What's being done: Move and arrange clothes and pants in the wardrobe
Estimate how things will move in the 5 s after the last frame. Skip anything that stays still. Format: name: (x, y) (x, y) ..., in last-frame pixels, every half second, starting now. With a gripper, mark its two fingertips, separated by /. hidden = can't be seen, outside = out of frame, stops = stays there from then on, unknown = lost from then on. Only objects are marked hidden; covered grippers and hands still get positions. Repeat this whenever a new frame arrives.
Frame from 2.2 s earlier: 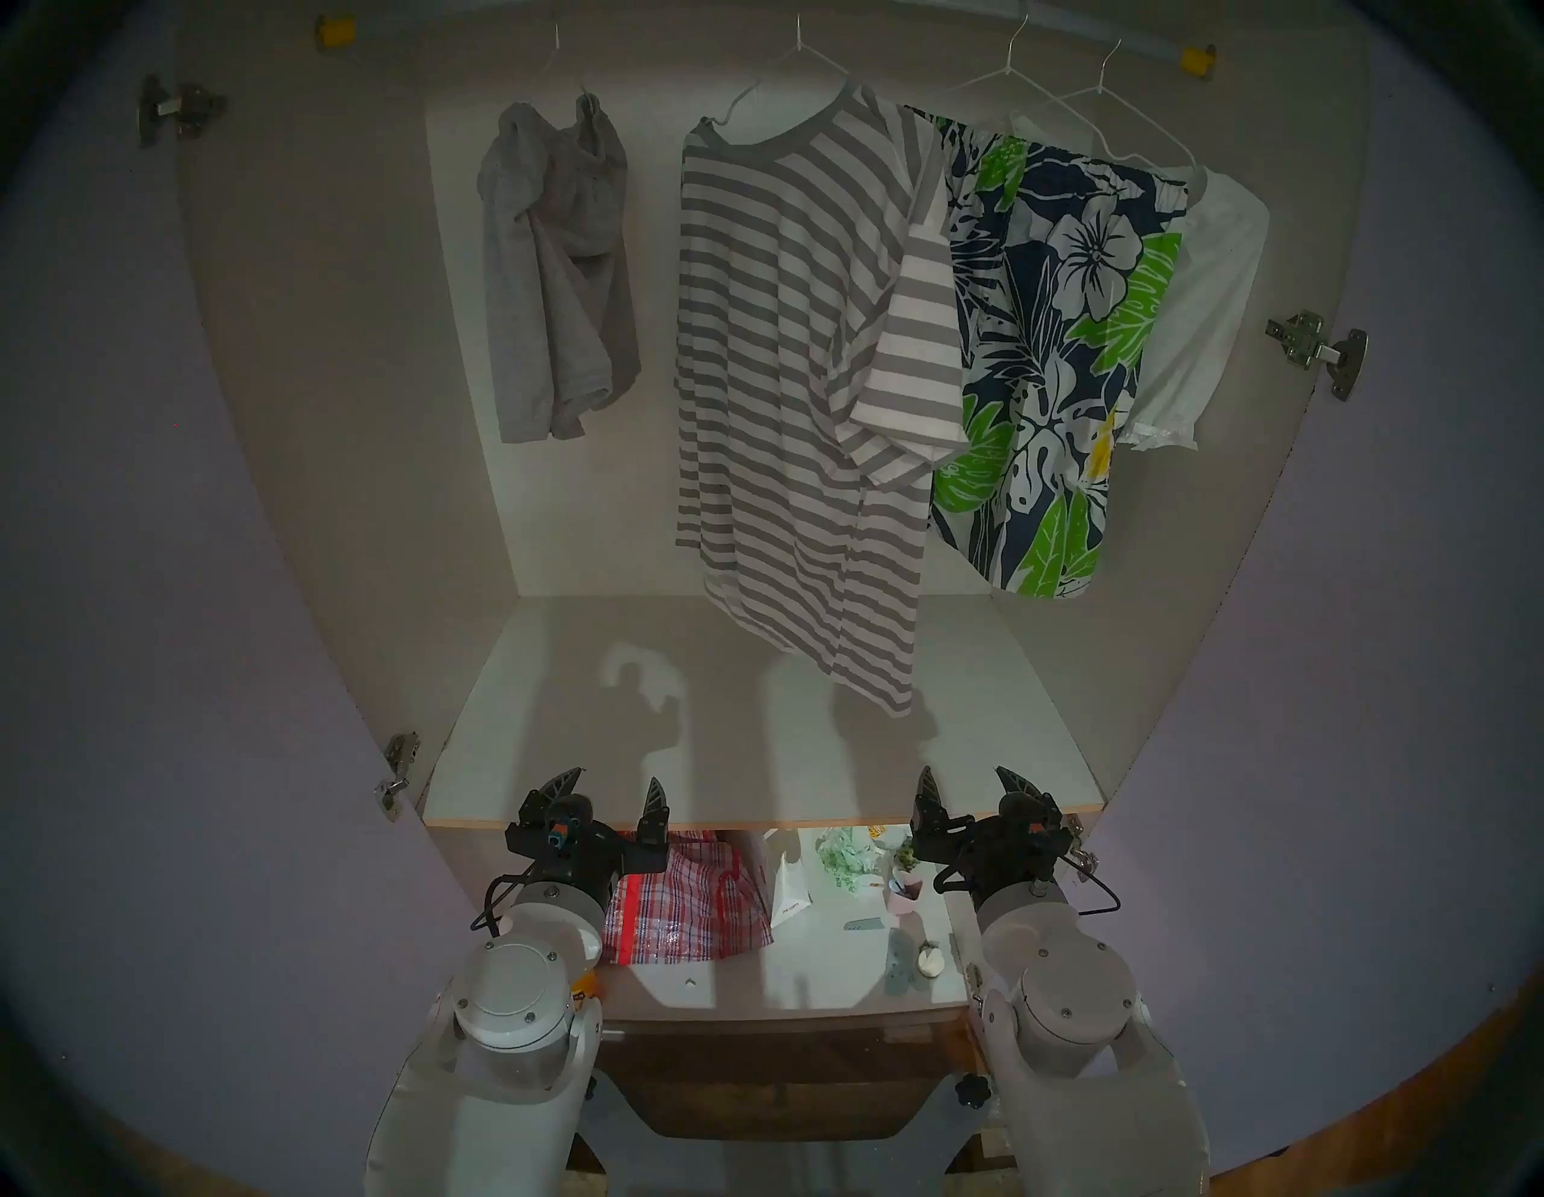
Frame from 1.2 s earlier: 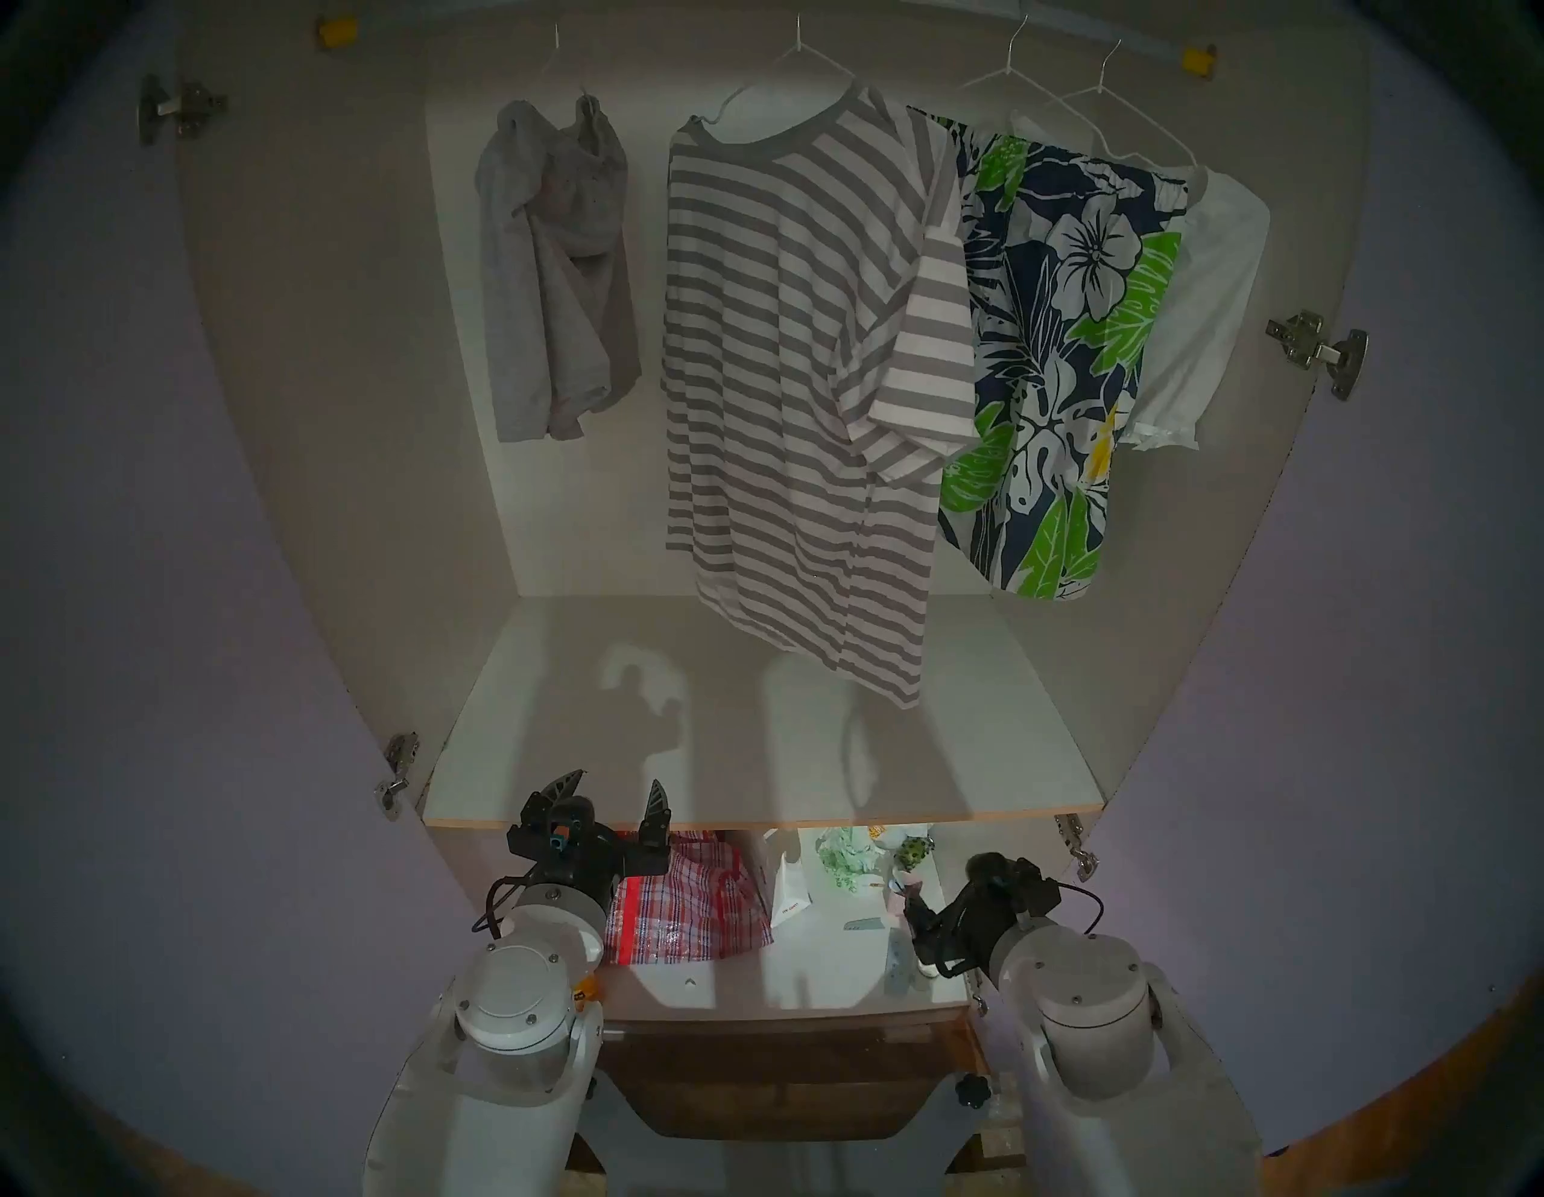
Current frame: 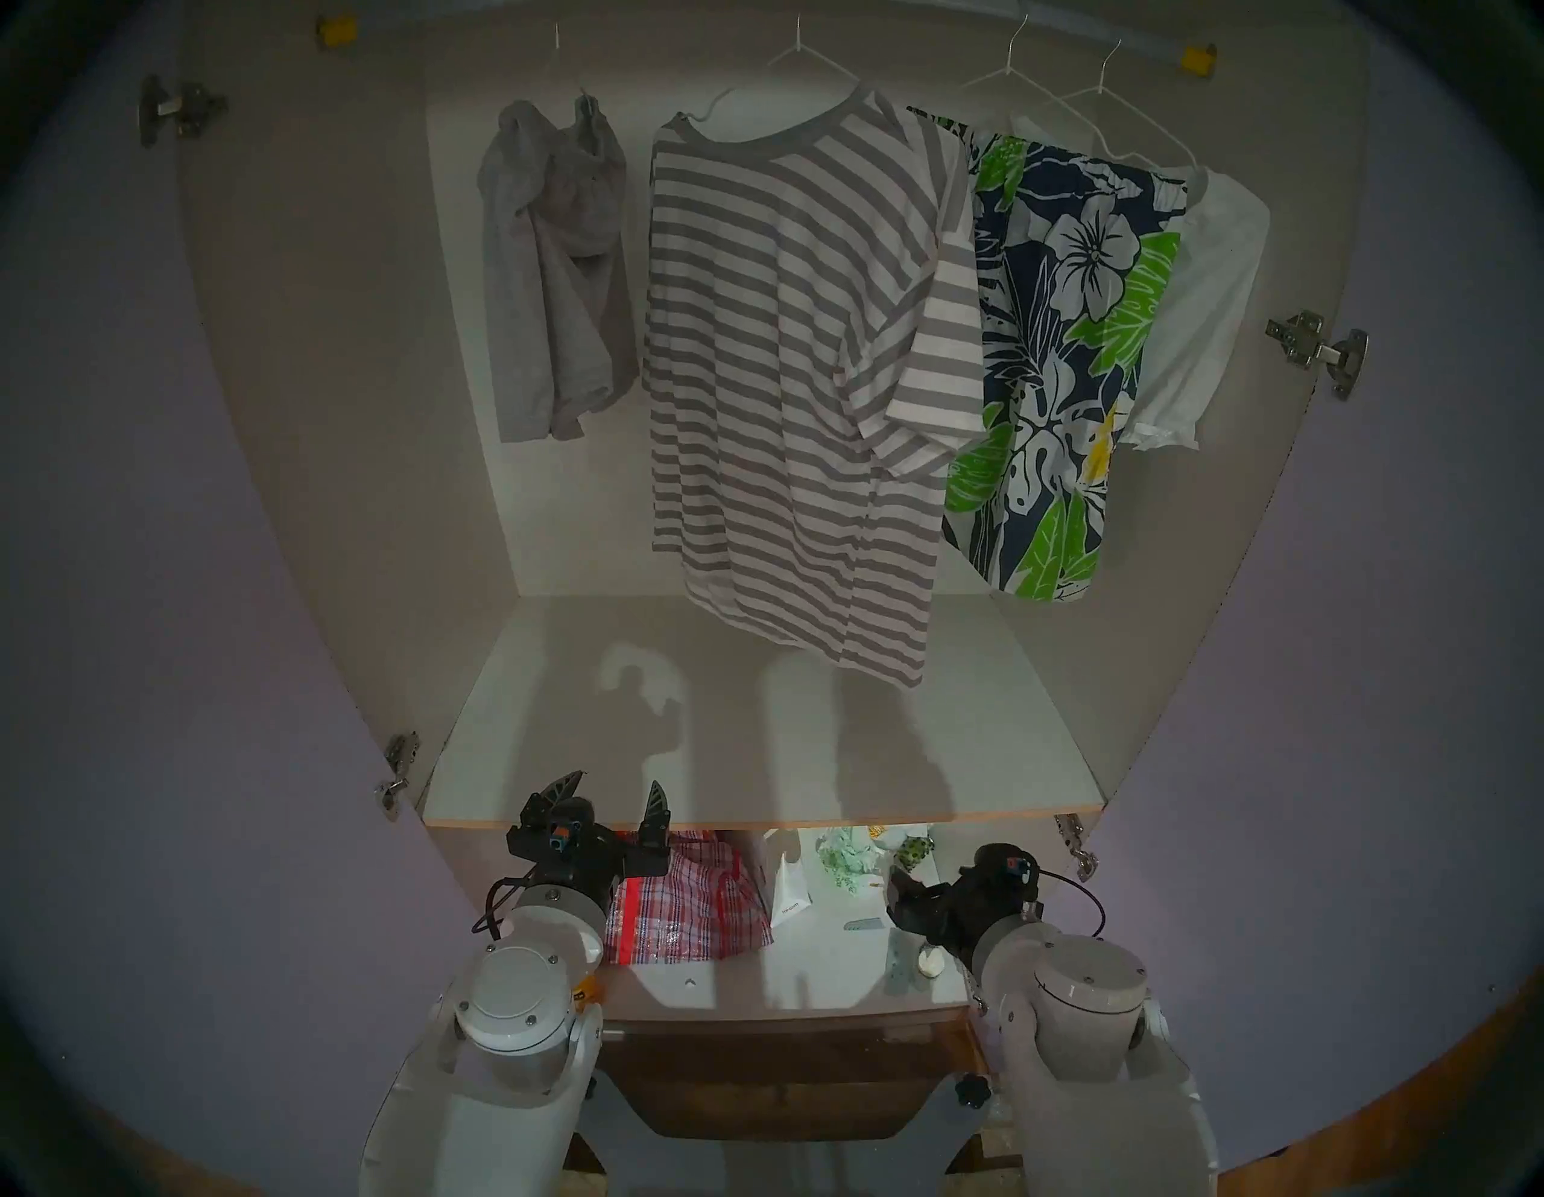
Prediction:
robot's right gripper: (959, 870)/(896, 870) (975, 815)/(911, 804) (993, 818)/(926, 808) (981, 743)/(928, 726) (984, 699)/(925, 702) (965, 643)/(910, 630) (982, 577)/(930, 552) (1004, 525)/(958, 490) (1053, 471)/(1017, 425) (1075, 469)/(1044, 425) (1049, 449)/(1017, 417)

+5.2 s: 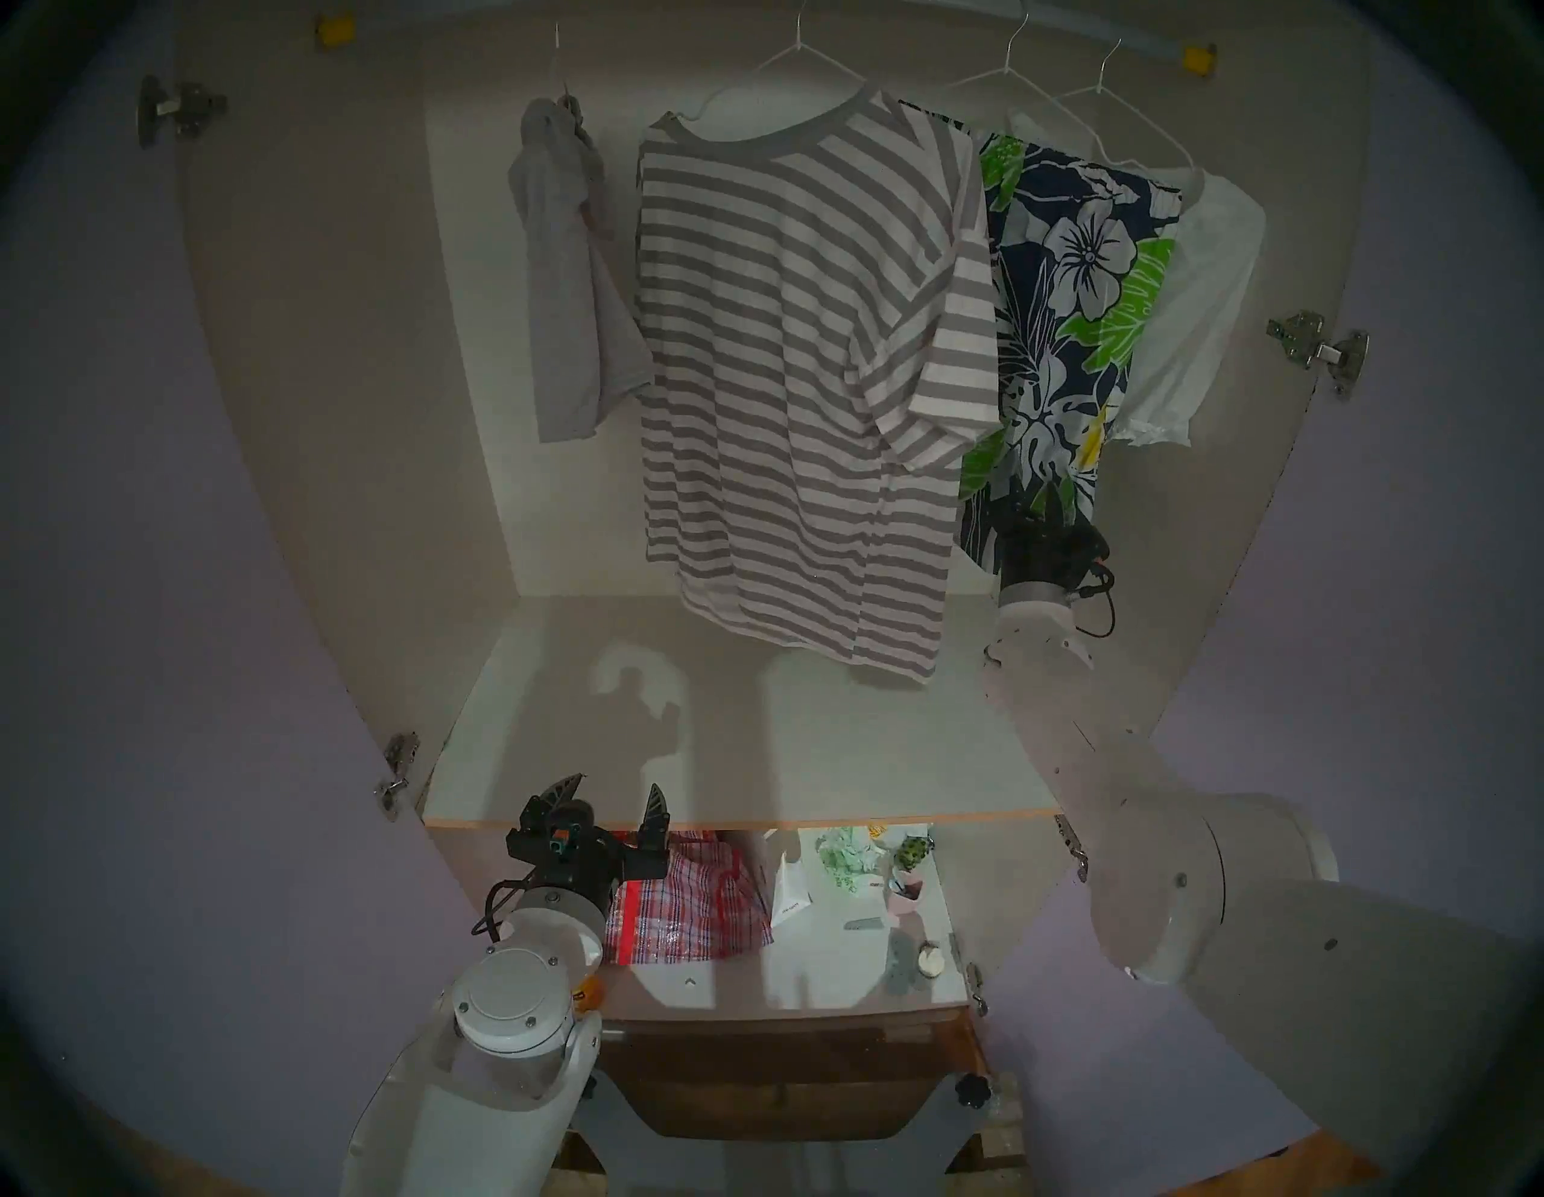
robot's right gripper: (1053, 479)/(1018, 449) (1025, 521)/(982, 500) (981, 558)/(931, 552) (994, 589)/(943, 581) (1040, 583)/(987, 565) (1056, 566)/(1001, 552) (1057, 584)/(1001, 577) (1079, 584)/(1022, 580) (1100, 551)/(1041, 543) (1112, 503)/(1053, 488) (1116, 479)/(1058, 457)

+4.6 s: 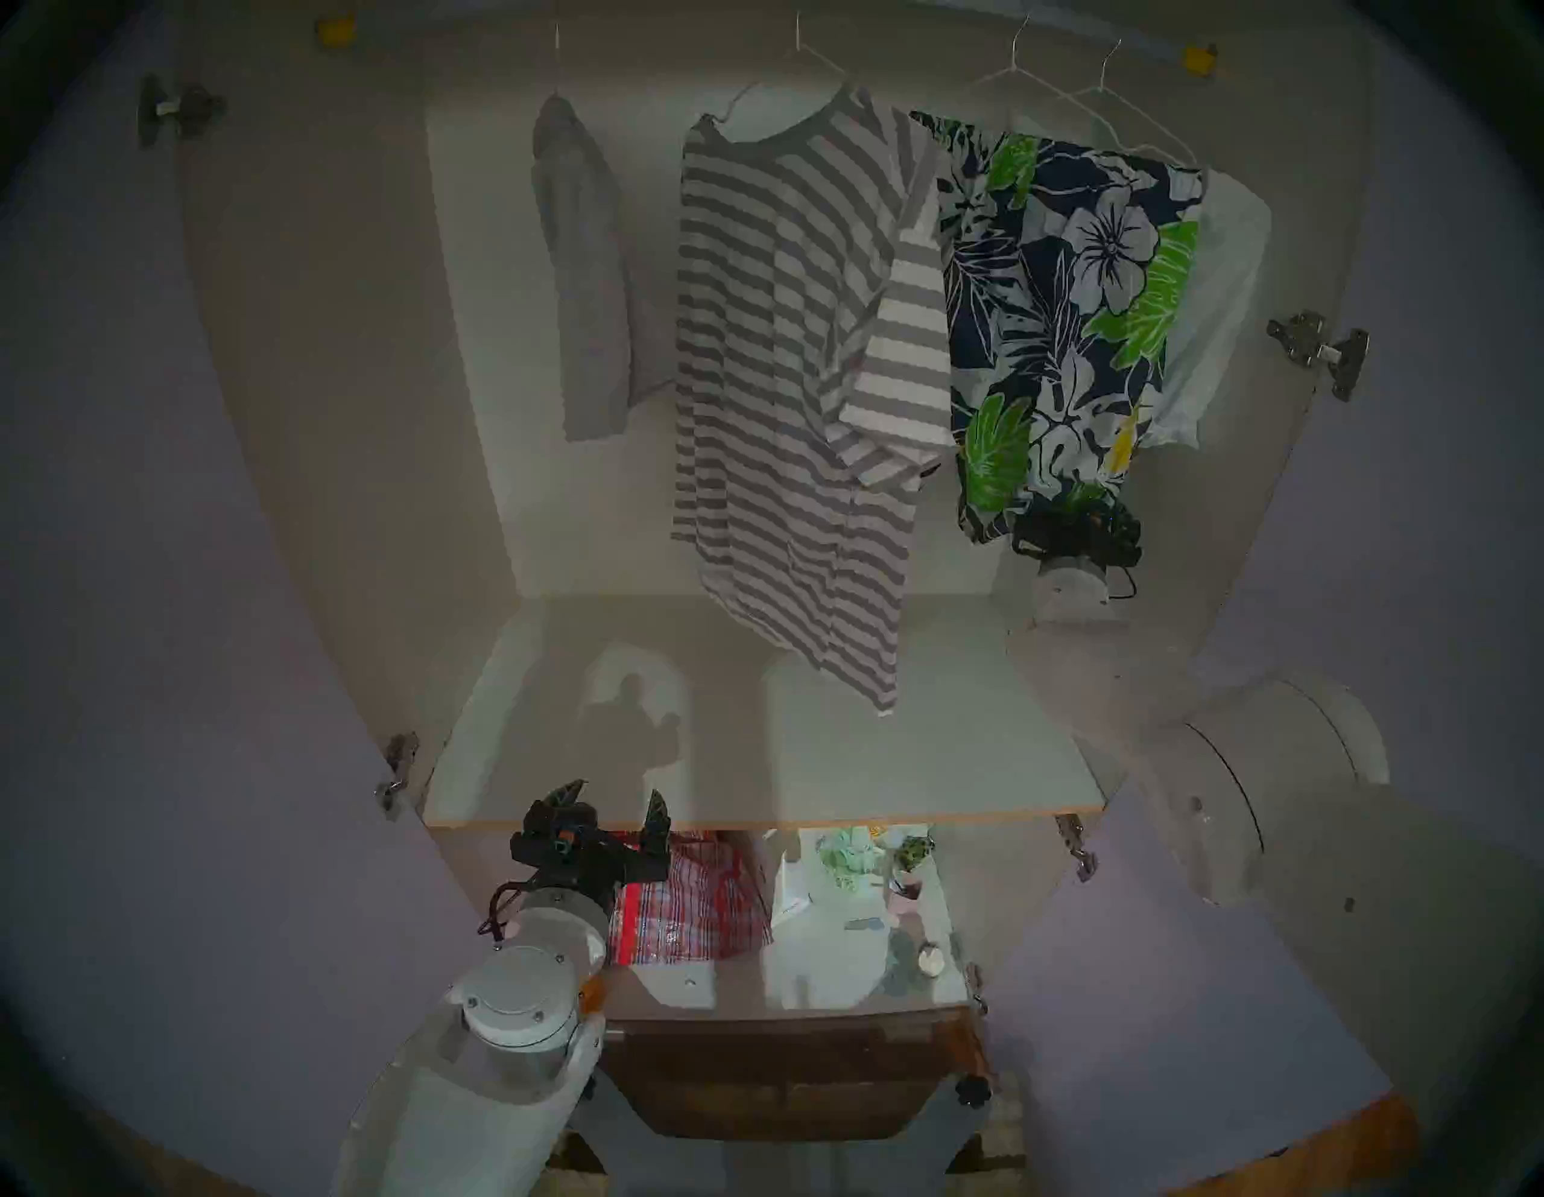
navy floral shorts: (1061, 323) (1057, 330) (1050, 338) (1053, 337) (1065, 340) (1049, 359) (1045, 355) (1022, 355) (986, 356) (989, 356) (1001, 364)
robot's right gripper: (1114, 495)/(1055, 479) (1109, 476)/(1051, 456) (1094, 516)/(1033, 507) (1109, 475)/(1050, 465) (1166, 485)/(1107, 475) (1184, 589)/(1132, 599) (1203, 596)/(1166, 599) (1119, 616)/(1076, 643) (1128, 633)/(1093, 665) (1126, 559)/(1093, 556) (1132, 457)/(1103, 431)

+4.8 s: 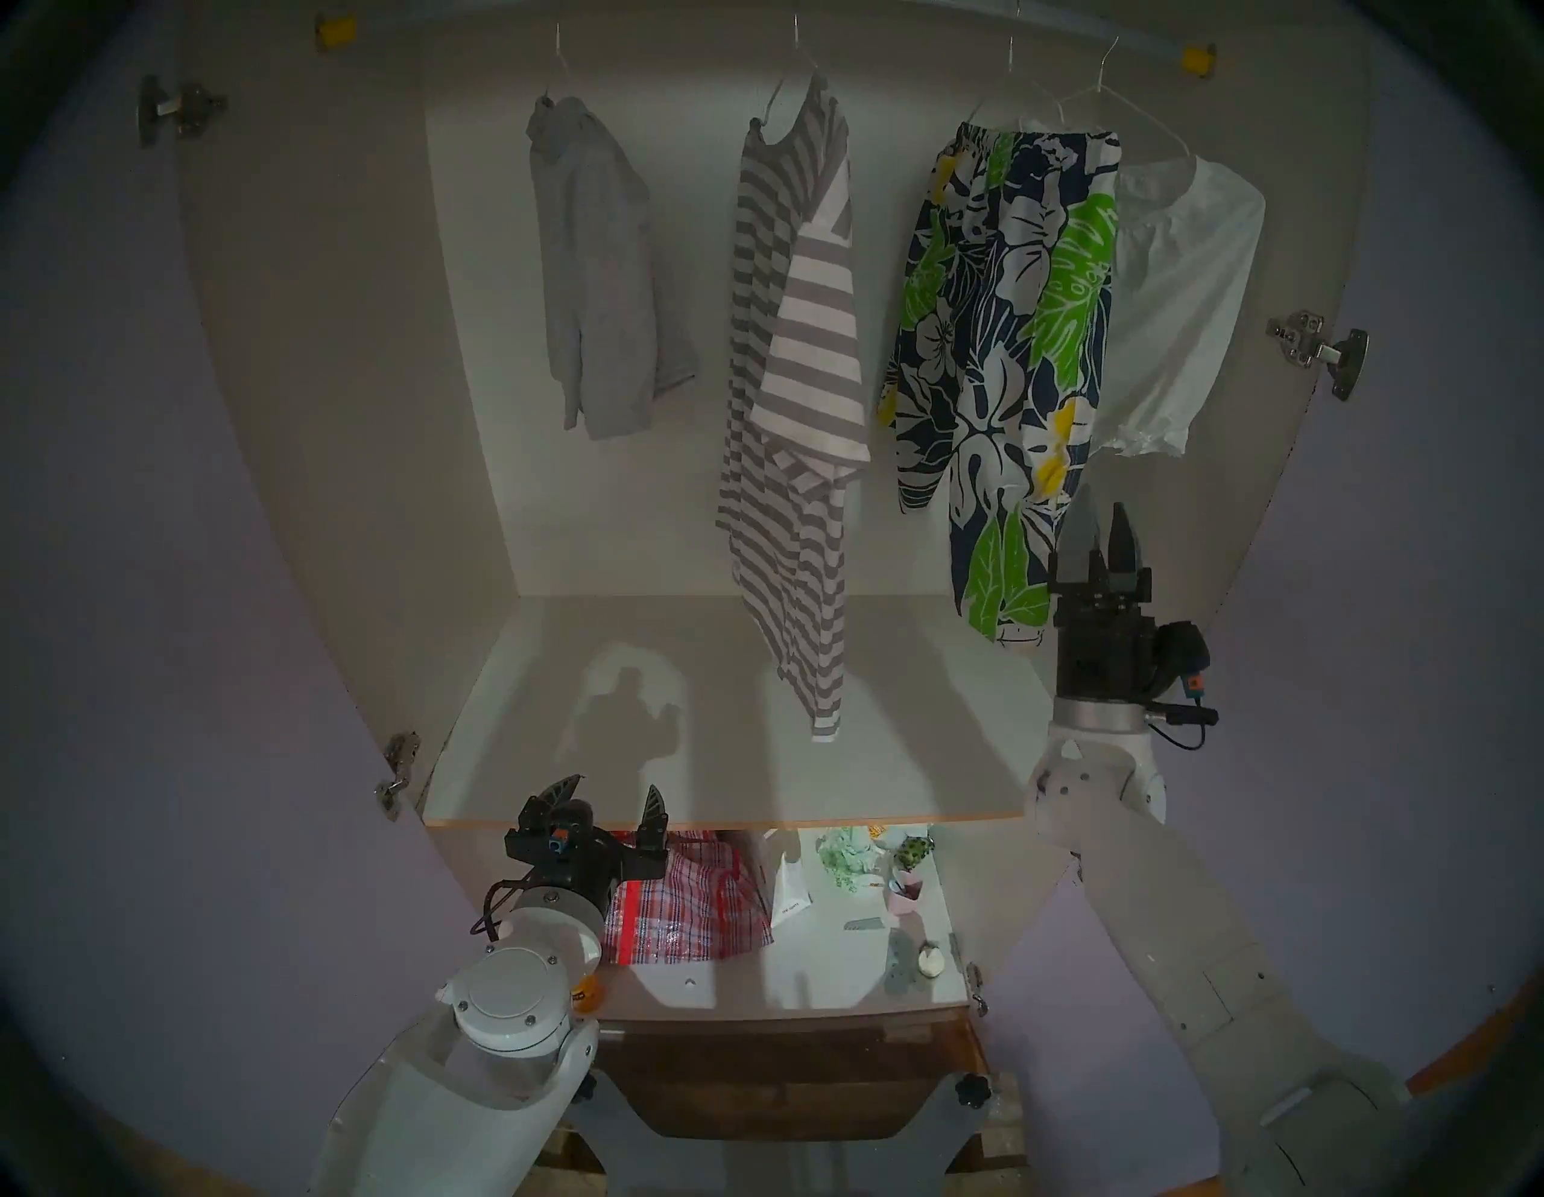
grey and white striped t-shirt: (791, 389) (788, 392) (785, 395) (780, 398) (775, 400) (770, 401) (765, 398) stops
navy floral shorts: (1006, 364) (994, 363) (982, 362) (981, 362) (980, 358) (977, 362) (975, 362) (977, 362) (963, 360) (955, 372) (943, 381)
white shorts: (1146, 299) (1142, 297) (1137, 295) (1129, 294) (1115, 291) (1112, 285) (1100, 287) (1071, 290) (1064, 285) (1061, 282) (1040, 278)
robot's right gripper: (1121, 495)/(1090, 478) (1150, 402)/(1121, 362) (1187, 287)/(1156, 236) (1217, 256)/(1186, 198) (1258, 232)/(1230, 169) (1262, 262)/(1239, 192) (1220, 303)/(1209, 230) (1158, 343)/(1159, 276) (1136, 312)/(1128, 248) (1096, 300)/(1091, 239) (1023, 299)/(1008, 242)

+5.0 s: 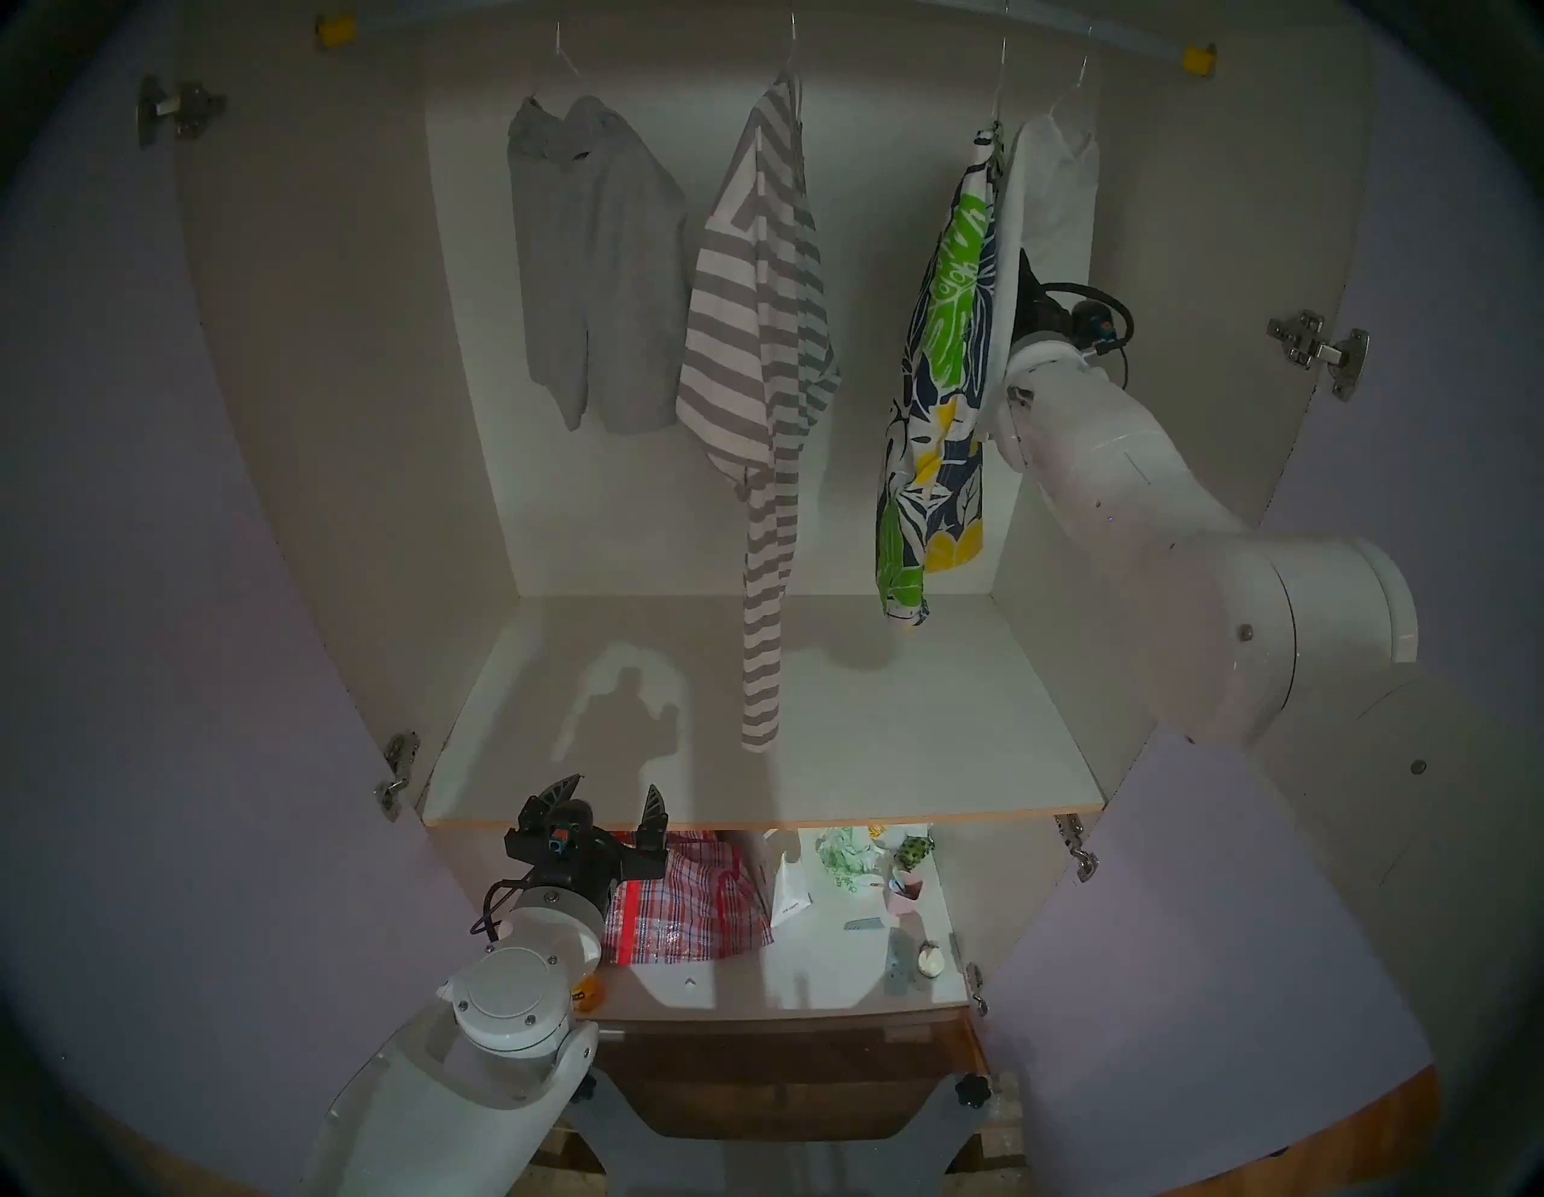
grey and white striped t-shirt: (760, 391) (728, 400) (668, 415) (598, 420) (589, 386) (572, 390) (567, 403) (596, 393) (622, 387) (626, 390) (634, 395)
navy floral shorts: (943, 381) (836, 351) (726, 345) (639, 362) (627, 354) (619, 355) (616, 358) (647, 361) (671, 367) (678, 367) (689, 364)
white shorts: (1040, 278) (909, 246) (743, 218) (582, 210) (620, 227) (673, 248) (669, 257) (691, 262) (700, 267) stops
small grey garment: (598, 270) (595, 270) (583, 270) (564, 270) stops
robot's left gripper: (581, 779)/(652, 788) (581, 779)/(652, 788) (581, 780)/(652, 788) (581, 780)/(652, 788) (580, 779)/(651, 787) (581, 779)/(652, 787) (580, 779)/(651, 787) (580, 779)/(651, 788) (580, 779)/(651, 788) (581, 779)/(651, 788) (631, 795)/(691, 833)
robot's right gripper: (1023, 299)/(1008, 242) (883, 261)/(861, 207) (698, 241)/(664, 202) (464, 272)/(410, 246) (624, 394)/(572, 357) (772, 365)/(748, 319) (845, 386)/(829, 364) (909, 421)/(880, 430) (973, 447)/(935, 450) (1008, 481)/(961, 483) (1003, 480)/(956, 482)

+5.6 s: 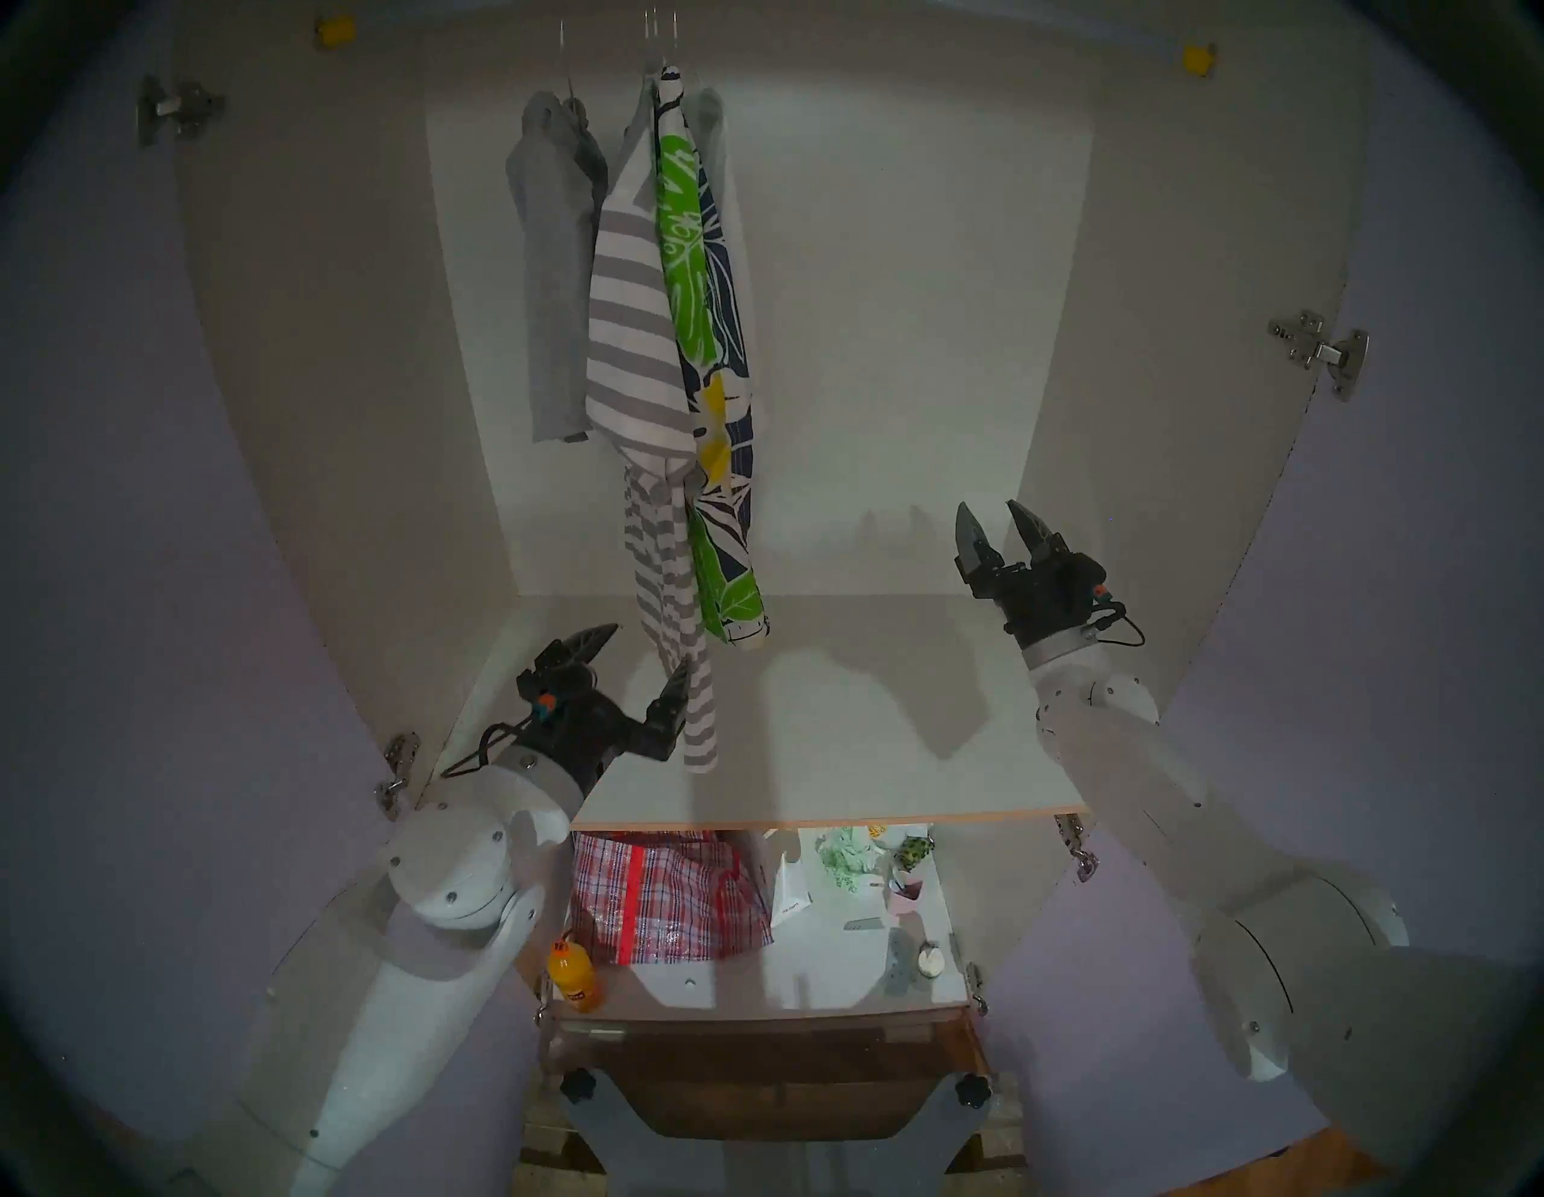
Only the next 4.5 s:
grey and white striped t-shirt: (649, 403) (644, 393) (678, 379) (685, 369) (690, 355) (663, 350) (671, 366) (680, 379) (666, 376) (688, 376)
navy floral shorts: (707, 360) (695, 360) (724, 335) (733, 331) (757, 321) (757, 321) (751, 324) (745, 333) (726, 331) (757, 340)
white shorts: (714, 265) (702, 273) (729, 268) (736, 273) (762, 275) (767, 278) (760, 270) (750, 265) (729, 268) (762, 270)
small grey garment: (567, 268) (572, 270) (567, 270) (574, 270) (598, 268) (598, 263) (595, 263) (579, 268) stops
robot's left gripper: (617, 628)/(687, 655) (697, 601)/(763, 619) (721, 535)/(785, 556) (742, 477)/(803, 499) (771, 459)/(828, 483) (761, 480)/(817, 499) (707, 488)/(770, 502) (734, 542)/(798, 561) (740, 489)/(803, 507) (737, 574)/(799, 590)
robot's right gripper: (1010, 499)/(963, 502) (1014, 514)/(967, 516) (1006, 536)/(958, 538) (997, 552)/(950, 554) (982, 557)/(934, 562) (973, 562)/(925, 568) (968, 561)/(920, 569) (961, 558)/(914, 568) (957, 594)/(910, 602) (955, 597)/(908, 606)

